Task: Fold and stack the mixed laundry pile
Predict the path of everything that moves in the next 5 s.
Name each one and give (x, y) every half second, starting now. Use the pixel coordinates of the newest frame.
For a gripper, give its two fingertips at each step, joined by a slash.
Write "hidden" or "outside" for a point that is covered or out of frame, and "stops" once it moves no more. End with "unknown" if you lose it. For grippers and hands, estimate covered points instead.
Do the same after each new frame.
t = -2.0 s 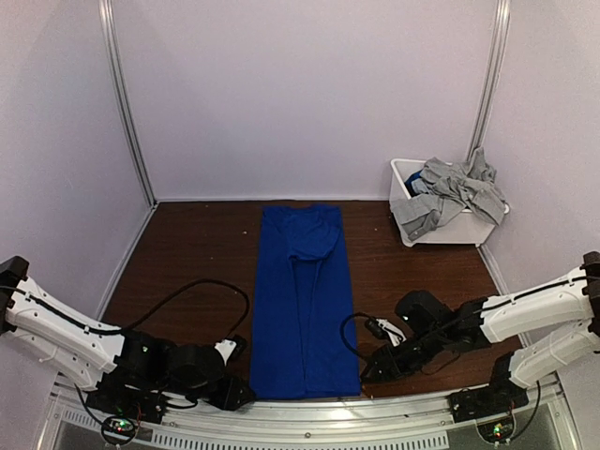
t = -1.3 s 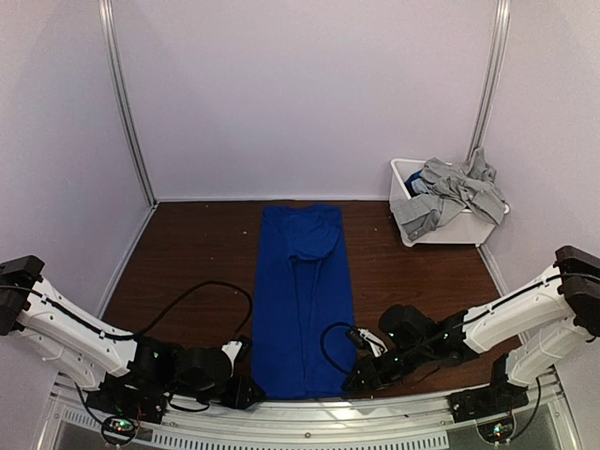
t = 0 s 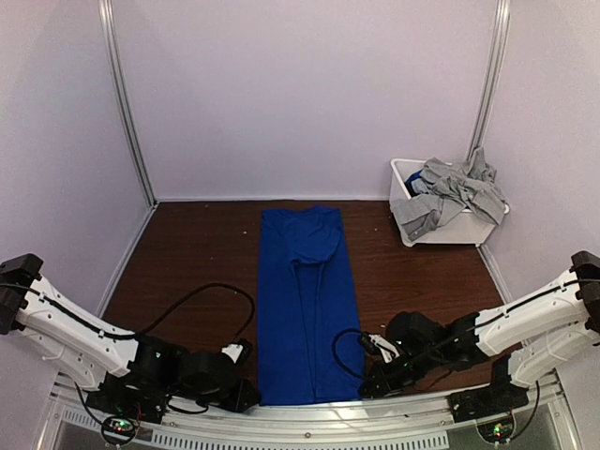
blue printed T-shirt: (307, 307) (307, 307) (307, 307) (306, 295) (307, 277) (306, 270) (306, 269) (306, 268) (306, 269) (307, 284) (308, 303)
robot's left gripper: (253, 397)/(260, 399) (264, 399)/(270, 400) (263, 390)/(264, 391) (258, 358)/(259, 358) (262, 294)/(263, 294) (264, 269)/(264, 269) (262, 266)/(268, 266) (255, 248)/(267, 248) (272, 300)/(281, 301) (270, 367)/(278, 370) (247, 254)/(258, 252)
robot's right gripper: (360, 395)/(360, 395) (360, 395)/(360, 395) (356, 390)/(357, 390) (348, 355)/(349, 355) (348, 285)/(348, 285) (342, 261)/(342, 261) (336, 263)/(344, 263) (343, 243)/(354, 244) (336, 299)/(344, 299) (338, 367)/(346, 365) (343, 259)/(353, 260)

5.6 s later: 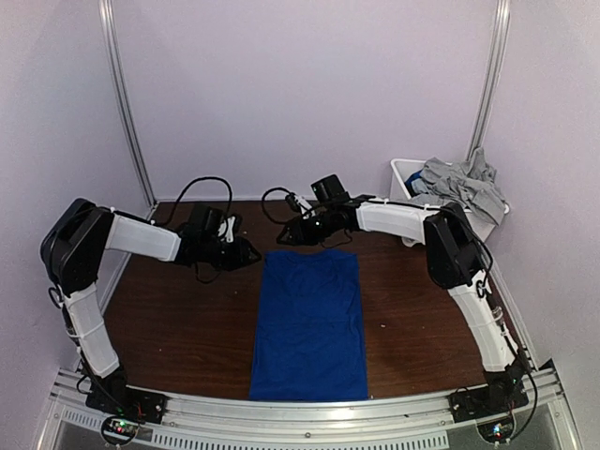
blue printed T-shirt: (309, 327) (309, 327) (309, 327) (309, 327) (310, 327) (310, 326) (310, 325) (304, 316) (300, 307) stops
robot's left gripper: (252, 261)/(260, 258) (256, 268)/(264, 264) (258, 269)/(265, 266) (256, 268)/(264, 265) (257, 266)/(264, 263) (267, 257)/(274, 253) (274, 254)/(274, 253) (261, 249)/(262, 249) (257, 241)/(258, 241) (228, 226)/(245, 222) (225, 321)/(237, 322)
robot's right gripper: (278, 242)/(288, 242) (272, 249)/(281, 249) (274, 258)/(278, 258) (277, 257)/(278, 256) (281, 255)/(282, 255) (286, 256)/(286, 256) (286, 254)/(289, 254) (307, 221)/(320, 221) (325, 249)/(335, 249) (335, 229)/(348, 229) (359, 325)/(371, 324)

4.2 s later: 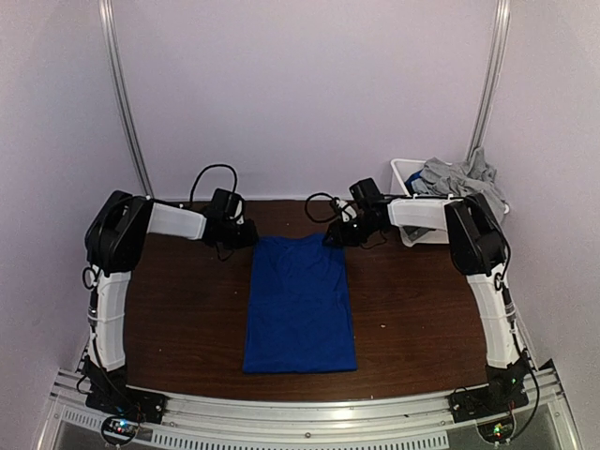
blue printed T-shirt: (300, 306) (300, 306) (300, 306) (300, 306) (300, 306) (300, 308) (300, 292) (301, 283) (301, 299) (296, 309) (303, 289)
robot's left gripper: (252, 239)/(257, 238) (217, 233)/(232, 231) (223, 343)/(234, 344) (232, 373)/(242, 374) (244, 371)/(248, 371) (242, 373)/(243, 373) (240, 308)/(240, 308) (252, 278)/(252, 278) (250, 308)/(250, 308) (234, 293)/(234, 293) (253, 256)/(253, 256)
robot's right gripper: (325, 243)/(336, 243) (345, 239)/(357, 239) (363, 350)/(374, 349) (354, 368)/(363, 368) (350, 369)/(352, 369) (353, 370)/(353, 370) (357, 305)/(357, 305) (344, 269)/(345, 269) (346, 304)/(346, 304) (347, 301)/(347, 301) (354, 257)/(354, 257)

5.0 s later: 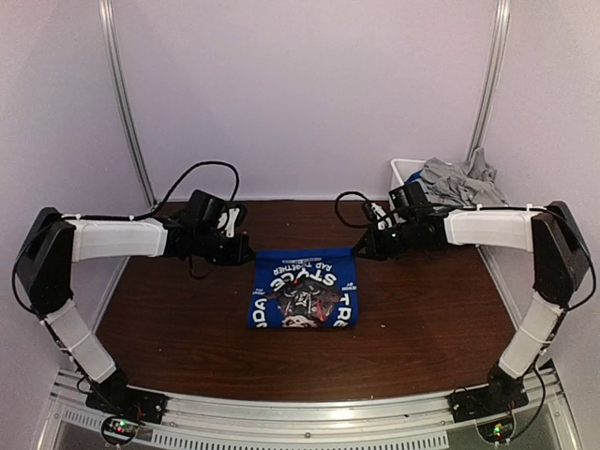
blue printed T-shirt: (304, 288) (302, 288) (300, 287) (296, 283) (299, 276) (302, 274) (307, 268) (312, 269) (312, 272) (314, 269) (320, 264)
robot's left gripper: (253, 257)/(253, 257) (254, 269)/(254, 269) (245, 250)/(246, 250) (248, 259)/(249, 259) (250, 246)/(250, 246) (257, 245)/(257, 245) (261, 235)/(262, 235) (272, 243)/(272, 243) (268, 239)/(268, 239) (273, 239)/(273, 239) (274, 237)/(275, 237)
robot's right gripper: (352, 254)/(353, 254) (341, 266)/(341, 266) (342, 247)/(342, 247) (338, 261)/(339, 261) (343, 242)/(343, 242) (348, 249)/(348, 249) (356, 238)/(356, 238) (361, 249)/(361, 249) (353, 250)/(353, 251) (356, 243)/(356, 243) (363, 236)/(364, 236)

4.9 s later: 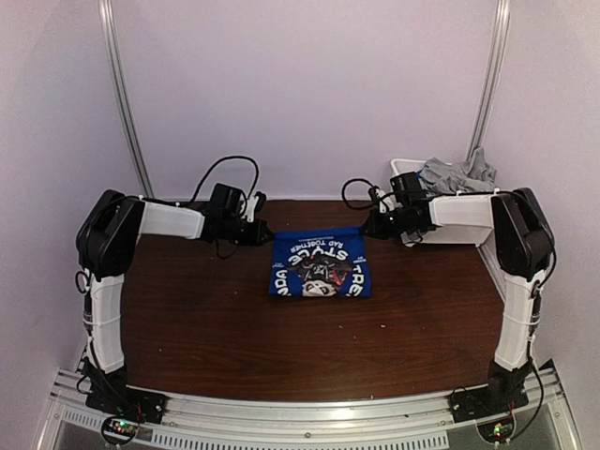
blue printed T-shirt: (320, 263) (321, 266) (322, 266) (319, 268) (310, 277) (304, 283) (305, 283) stops
robot's left gripper: (272, 238)/(273, 238) (258, 233)/(269, 233) (298, 232)/(307, 233) (295, 244)/(304, 243) (256, 251)/(267, 250) (284, 297)/(294, 298) (277, 314)/(285, 313) (285, 288)/(298, 298) (324, 307)/(327, 320) (333, 315)/(334, 323) (340, 320)/(340, 322)
robot's right gripper: (361, 232)/(362, 232) (361, 230)/(376, 233) (334, 229)/(346, 233) (327, 238)/(339, 242) (318, 240)/(334, 243) (297, 288)/(311, 293) (312, 303)/(323, 309) (338, 286)/(350, 289) (373, 293)/(386, 301) (372, 301)/(385, 309) (364, 302)/(379, 315)

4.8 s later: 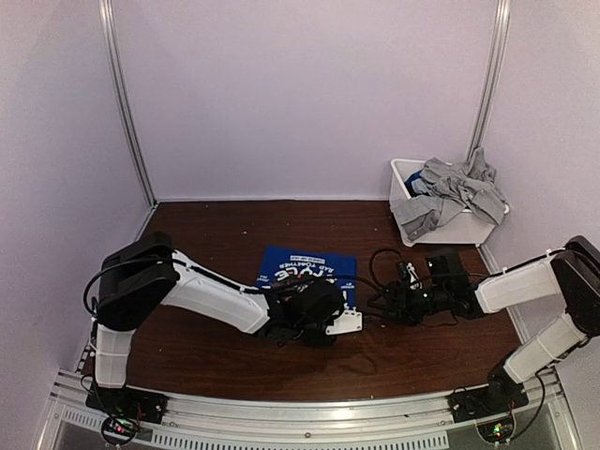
blue printed T-shirt: (306, 286) (310, 289) (315, 291) (313, 296) (312, 298) (331, 259) (360, 191) (317, 277) (303, 299) (303, 300) (299, 320)
robot's left gripper: (336, 319)/(336, 320) (345, 318)/(345, 319) (346, 314)/(346, 315) (340, 330)/(340, 332) (334, 326)/(335, 337) (261, 268)/(288, 304) (192, 249)/(227, 266) (157, 241)/(193, 243) (166, 249)/(199, 247) (239, 303)/(268, 314) (230, 295)/(260, 300)
robot's right gripper: (368, 303)/(382, 314) (356, 298)/(372, 313) (346, 295)/(356, 308) (341, 283)/(348, 297) (342, 287)/(342, 288) (355, 233)/(356, 233) (336, 181)/(337, 180) (282, 303)/(283, 302) (241, 293)/(256, 278) (311, 277)/(324, 273) (321, 329)/(334, 324)

